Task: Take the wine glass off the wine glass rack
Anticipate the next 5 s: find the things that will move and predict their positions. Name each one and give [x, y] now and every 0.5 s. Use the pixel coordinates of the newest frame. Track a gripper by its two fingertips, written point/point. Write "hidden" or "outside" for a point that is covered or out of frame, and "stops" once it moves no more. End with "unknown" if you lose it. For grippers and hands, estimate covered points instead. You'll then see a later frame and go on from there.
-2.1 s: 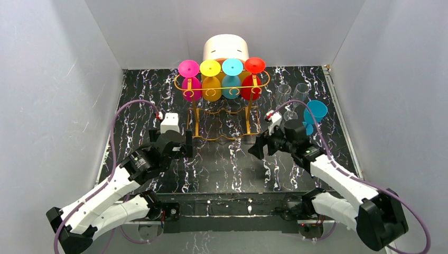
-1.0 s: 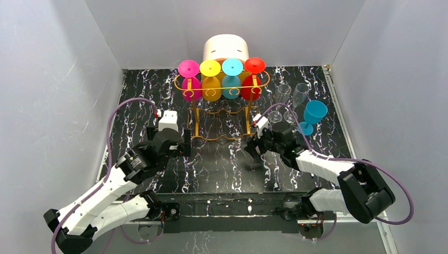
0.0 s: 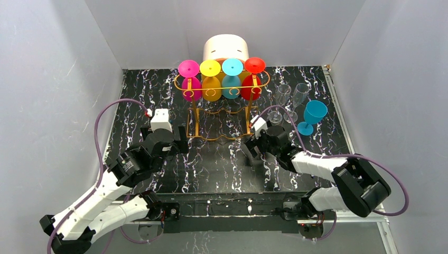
gold wire wine glass rack: [222, 106] [218, 106] [206, 107] [199, 107] [192, 104] [194, 98] stops
magenta wine glass: [190, 81] [188, 80] [179, 78] [174, 75] [168, 70] [175, 61] stops
yellow wine glass: [211, 81] [208, 81] [199, 82] [193, 80] [185, 76] [190, 69] stops
light blue wine glass: [232, 79] [228, 79] [220, 84] [213, 83] [204, 81] [206, 77] stops
red wine glass: [253, 79] [250, 81] [240, 89] [233, 89] [223, 90] [223, 88] stops
robot's left gripper: [162, 137]/[185, 138] [165, 139]/[187, 138] [170, 144]/[190, 136] [171, 138]/[186, 127] [170, 130]/[183, 120] [175, 118]/[188, 109] [172, 121]/[187, 113] [165, 133]/[180, 124] [162, 142]/[178, 134] [156, 142]/[174, 134] [160, 145]/[177, 138]
robot's right gripper: [248, 145]/[262, 132] [244, 148]/[256, 136] [228, 156]/[243, 147] [219, 153]/[235, 148] [206, 155]/[222, 149] [198, 157]/[214, 151] [196, 157]/[213, 149] [212, 151]/[230, 143] [244, 102]/[265, 103] [232, 73]/[248, 80] [225, 73]/[231, 78]

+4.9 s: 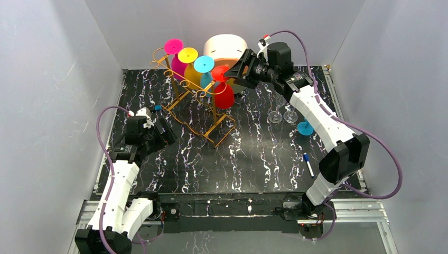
red wine glass: [223, 87] [227, 81] [230, 75] [232, 69] [244, 72] [249, 106] [238, 137] [225, 140] [223, 141] [220, 140] [217, 138]
robot's left gripper: [159, 145]/[176, 137] [160, 145]/[178, 139] [161, 140]/[178, 134] [167, 136]/[183, 130] [170, 135]/[185, 127] [188, 141]/[205, 141] [203, 137]/[213, 141] [212, 142]/[217, 144] [217, 145]/[218, 146] stops
robot's right gripper: [224, 74]/[234, 81] [227, 70]/[227, 71] [227, 66]/[227, 66] [233, 59]/[234, 60] [247, 60]/[247, 60] [253, 109]/[253, 109] [236, 136]/[236, 136] [229, 138]/[229, 138] stops

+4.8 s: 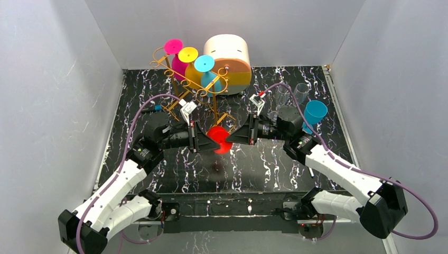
red wine glass: [219, 140] [214, 137] [211, 141] [214, 148] [219, 154] [221, 155] [222, 156] [222, 155] [223, 154] [227, 150] [251, 135]
robot's left gripper: [219, 146]/[219, 146] [214, 148]/[214, 148] [208, 163]/[208, 163] [206, 172]/[206, 172] [207, 178]/[207, 178] [207, 178]/[207, 178] [206, 178]/[206, 178] [206, 178]/[206, 178] [206, 174]/[205, 179] [207, 168]/[204, 183] [191, 136]/[201, 160]
robot's right gripper: [225, 139]/[225, 139] [230, 133]/[236, 131] [245, 117]/[261, 115] [230, 127]/[244, 121] [222, 135]/[228, 134] [224, 139]/[225, 140] [225, 140]/[225, 141] [225, 140]/[225, 140] [224, 140]/[224, 140] [225, 136]/[225, 136] [251, 121]/[251, 121]

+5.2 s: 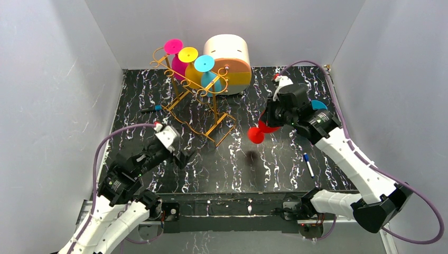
red wine glass: [265, 126] [283, 125] [289, 123] stops
robot's left gripper: [180, 129]/[196, 148] [157, 131]/[179, 138] [156, 134]/[178, 139] [152, 134]/[175, 136] [165, 132]/[186, 131] [163, 129]/[184, 130] [160, 130]/[182, 130] [162, 130]/[183, 131] [164, 130]/[185, 131] [160, 129]/[182, 131] [159, 131]/[181, 132]
robot's right gripper: [261, 118]/[261, 118] [279, 118]/[279, 118] [282, 116]/[282, 116] [284, 113]/[284, 113] [285, 115]/[285, 115] [284, 114]/[285, 114] [284, 114]/[285, 114] [284, 114]/[287, 114] [281, 110]/[290, 110] [268, 93]/[282, 94] [233, 86]/[241, 88]

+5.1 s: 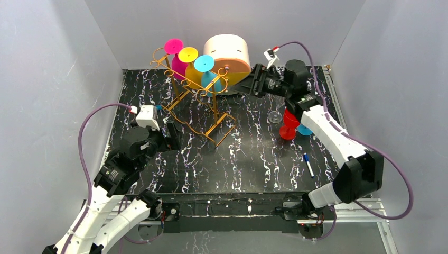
gold wire wine glass rack: [195, 98] [194, 99] [191, 102] stops
light blue wine glass: [208, 76] [207, 77] [204, 82] [202, 86] [202, 86] [202, 86] [202, 86] [201, 86] [203, 84] [206, 83] [208, 81]
robot's left gripper: [159, 131]/[181, 132] [159, 132]/[180, 134] [158, 132]/[180, 133] [143, 131]/[167, 130] [144, 133]/[167, 132] [147, 137]/[170, 136] [144, 138]/[167, 137] stops
robot's right gripper: [230, 87]/[238, 89] [213, 84]/[220, 86] [201, 96]/[210, 95] [197, 106]/[206, 104] [212, 89]/[227, 87] [203, 61]/[215, 64] [199, 72]/[205, 74] [201, 72]/[202, 72] [204, 70]/[205, 70] [206, 68]/[208, 70] [208, 67]/[208, 67]

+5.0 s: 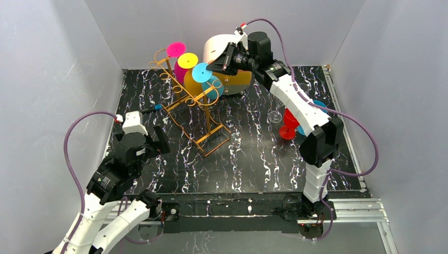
light blue wine glass: [208, 81] [211, 75] [218, 70] [227, 98] [236, 127] [229, 134] [220, 138] [217, 140] [220, 138] stops
robot's left gripper: [143, 140]/[166, 137] [152, 140]/[174, 140] [155, 137]/[177, 139] [158, 136]/[179, 138] [178, 135]/[196, 143] [207, 146]/[215, 156] [212, 150]/[215, 155] [217, 146]/[217, 146] [218, 148]/[218, 149] [219, 147]/[220, 147] [223, 148]/[223, 148]
robot's right gripper: [208, 67]/[208, 67] [211, 61]/[211, 61] [217, 57]/[217, 57] [238, 68]/[238, 68] [239, 121]/[239, 121] [226, 145]/[226, 145] [222, 138]/[222, 138] [222, 136]/[222, 136] [220, 139]/[220, 139] [226, 136]/[226, 136] [224, 137]/[224, 137]

